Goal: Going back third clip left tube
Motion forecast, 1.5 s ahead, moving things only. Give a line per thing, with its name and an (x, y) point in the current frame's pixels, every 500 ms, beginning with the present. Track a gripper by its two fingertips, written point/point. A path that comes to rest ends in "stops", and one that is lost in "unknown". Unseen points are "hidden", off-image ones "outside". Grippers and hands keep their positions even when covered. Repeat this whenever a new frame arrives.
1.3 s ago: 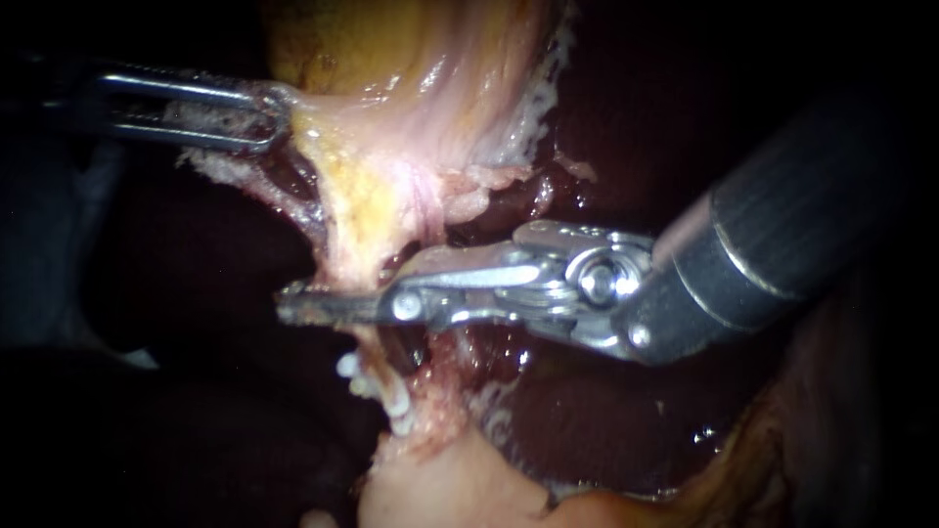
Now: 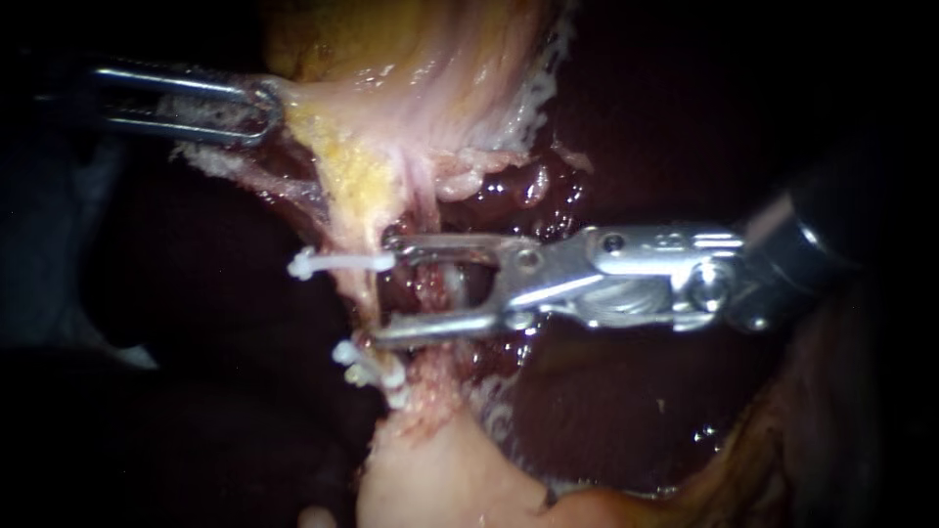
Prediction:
white surgical clip: (340, 264) (339, 263) (349, 263) (372, 265)
gallbladder with duct and artery: (405, 113) (404, 113) (411, 115) (425, 118)
left gripper: (279, 114)/(280, 92) (278, 115)/(279, 92) (291, 121)/(293, 97) (325, 133)/(326, 108)
right gripper: (387, 242)/(374, 337) (496, 255)/(493, 351) (551, 258)/(552, 356) (558, 258)/(560, 356)

